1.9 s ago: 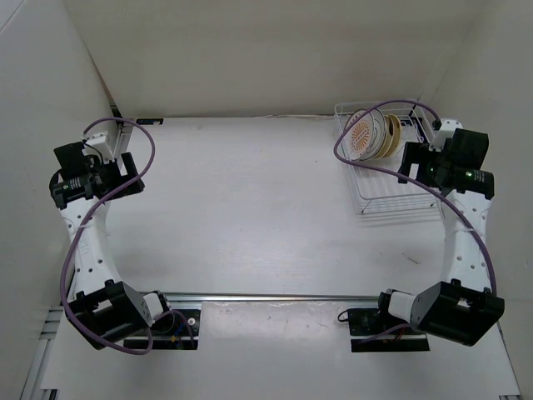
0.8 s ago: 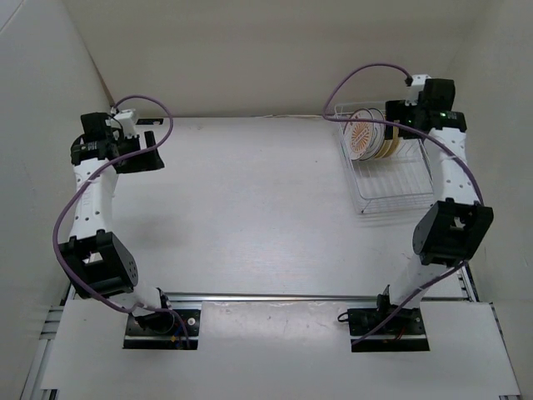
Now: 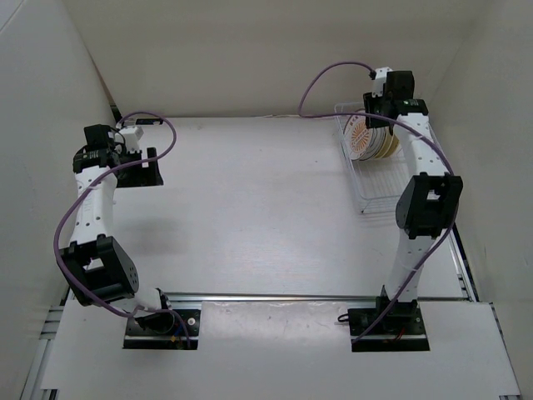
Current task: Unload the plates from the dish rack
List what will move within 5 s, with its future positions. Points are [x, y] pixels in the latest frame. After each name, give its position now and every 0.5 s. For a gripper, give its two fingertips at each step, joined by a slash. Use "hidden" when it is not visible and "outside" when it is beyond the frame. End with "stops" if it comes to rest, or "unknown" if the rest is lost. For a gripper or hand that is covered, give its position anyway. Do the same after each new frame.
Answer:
white plate with orange sunburst: [360, 135] [360, 135] [360, 135] [360, 133] [362, 123] [350, 113] [300, 165] [273, 178] [263, 173] [258, 168] [252, 168]
robot's left gripper: [136, 184]/[162, 182] [132, 184]/[158, 183] [130, 185]/[157, 184] [131, 186]/[157, 185] [132, 185]/[158, 184] [138, 174]/[164, 173] [174, 163]/[187, 156] [210, 172]/[215, 161] [215, 174]/[221, 163] [223, 177]/[230, 166] [228, 172]/[232, 168]
robot's right gripper: [367, 123]/[377, 121] [367, 123]/[376, 122] [371, 125]/[372, 125] [371, 123]/[371, 123] [376, 111]/[376, 111] [373, 100]/[373, 100] [309, 153]/[309, 153] [286, 167]/[286, 167] [278, 160]/[278, 160] [274, 154]/[274, 154] [266, 157]/[266, 157]

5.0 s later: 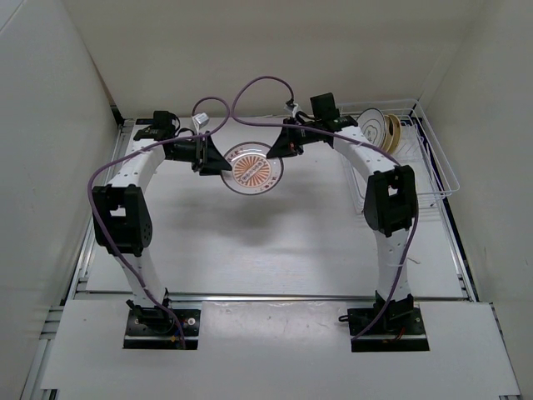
white plate with orange sunburst: [252, 168] [248, 168] [245, 167] [229, 147] [185, 137] [176, 146] [175, 150] stops
robot's left gripper: [228, 172]/[232, 168] [228, 170]/[229, 170] [226, 169]/[226, 168] [214, 155]/[215, 154] [170, 141]/[170, 139] [163, 158]/[163, 157] [156, 162]/[162, 151] [144, 168]/[159, 153] [148, 130]/[169, 120] [156, 141]/[177, 138] [154, 144]/[176, 144]
robot's right gripper: [266, 157]/[266, 157] [264, 155]/[264, 155] [264, 151]/[278, 155] [342, 127]/[363, 126] [428, 157]/[460, 157] [426, 171]/[460, 170] [423, 177]/[457, 176] [421, 169]/[453, 170] [391, 127]/[414, 125] [388, 122]/[394, 122] [384, 124]/[390, 124]

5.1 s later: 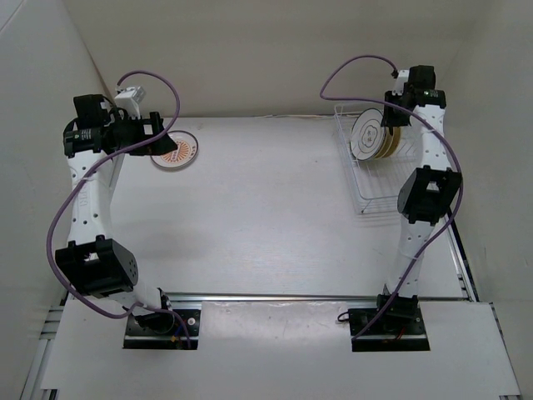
white plate with dark rings: [368, 134] [369, 133] [372, 124] [362, 101] [284, 171] [262, 179] [254, 172] [252, 169] [249, 163] [222, 134] [184, 134]
robot's left gripper: [153, 145]/[176, 145] [153, 149]/[176, 150] [154, 152]/[177, 152] [166, 152]/[185, 149] [200, 160]/[211, 153] [211, 165]/[220, 156] [227, 171]/[235, 163] [230, 168]/[230, 168] [228, 163]/[228, 163] [203, 138]/[204, 138] [155, 138]/[156, 137]
robot's right gripper: [383, 125]/[388, 125] [383, 130]/[383, 130] [390, 120]/[390, 120] [383, 97]/[383, 97] [299, 166]/[299, 166] [279, 172]/[279, 172] [270, 164]/[271, 165] [270, 162]/[270, 162] [296, 143]/[310, 146] [385, 138]/[407, 138] [415, 170]/[444, 168]

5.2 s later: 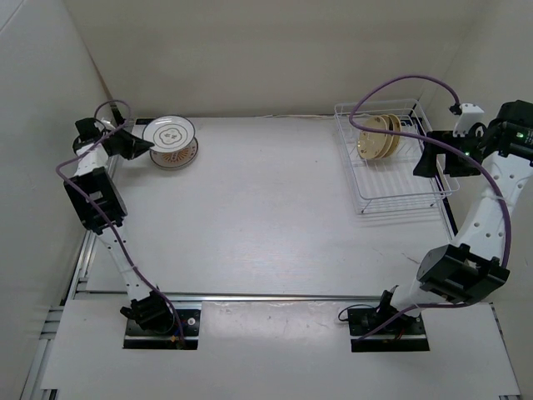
white plate with dark rings: [168, 134] [173, 142] [173, 146] [171, 147] [169, 146] [170, 147] stops
robot's left gripper: [154, 145]/[154, 144] [161, 154]/[161, 154] [158, 156]/[158, 154] [155, 158]/[158, 153] [149, 153]/[159, 142] [147, 155]/[162, 144] [149, 166]/[166, 156] [143, 130]/[161, 122] [187, 146]/[205, 143] [184, 148]/[202, 146] [182, 149]/[201, 148]
robot's right gripper: [415, 172]/[444, 170] [412, 180]/[441, 179] [408, 185]/[436, 185] [403, 188]/[430, 188] [397, 189]/[422, 191] [395, 186]/[419, 189] [397, 176]/[420, 180] [392, 144]/[418, 144] [397, 126]/[410, 126] [383, 129]/[391, 129] [382, 132]/[390, 132]

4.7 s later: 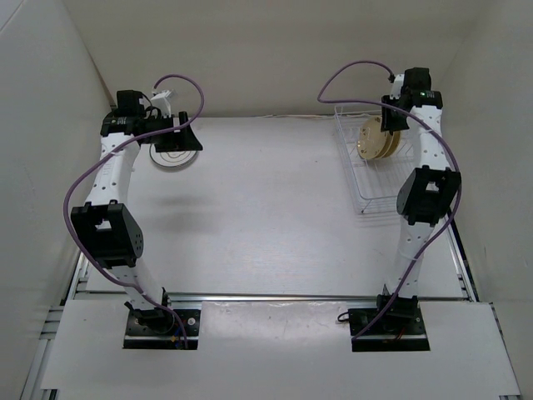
tan plate with rim motifs: [372, 138] [372, 138] [372, 138] [375, 130] hidden [306, 144] [274, 165] [260, 171] [259, 164] [262, 157] [263, 145]
robot's left gripper: [183, 149]/[202, 147] [181, 150]/[201, 149] [181, 154]/[200, 153] [181, 154]/[200, 153] [183, 154]/[202, 152] [191, 151]/[208, 148] [216, 157]/[227, 150] [226, 162]/[235, 153] [238, 165]/[243, 161] [243, 164]/[243, 163] [246, 145]/[247, 144]
robot's right gripper: [383, 130]/[392, 130] [381, 132]/[389, 132] [385, 131]/[386, 131] [386, 129]/[386, 129] [404, 96]/[404, 96] [333, 125]/[333, 125] [282, 161]/[282, 161] [274, 163]/[274, 163] [271, 157]/[271, 157] [271, 151]/[283, 152] [360, 111]/[388, 107]

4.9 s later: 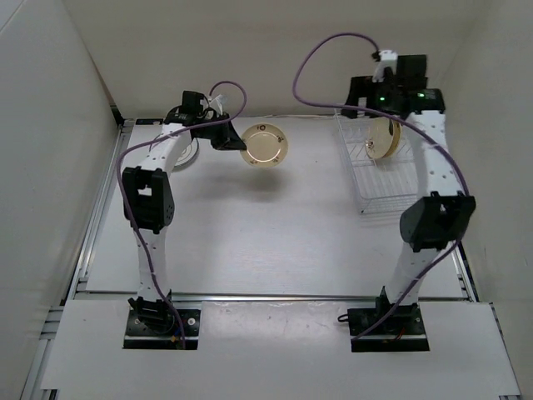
cream plate with dark patch: [380, 137] [380, 137] [380, 137] [380, 137] [380, 137] [380, 137] [380, 137] [381, 135] [386, 118] [340, 119] [285, 152]
robot's left gripper: [245, 148]/[246, 147] [247, 147]/[248, 146] [237, 153]/[246, 144] [218, 154]/[236, 144] [198, 123]/[222, 122] [196, 141]/[219, 141] [195, 142]/[219, 143] [193, 143]/[217, 144] [193, 142]/[217, 143] [205, 140]/[227, 139] [227, 149]/[242, 147]
robot's right gripper: [342, 112]/[367, 110] [386, 147]/[417, 138] [385, 162]/[415, 154] [398, 148]/[430, 139] [399, 125]/[414, 122] [393, 128]/[401, 126] [388, 130]/[396, 129] [391, 132]/[392, 132] [399, 116]/[400, 116] [366, 104]/[367, 103] [296, 150]/[296, 150]

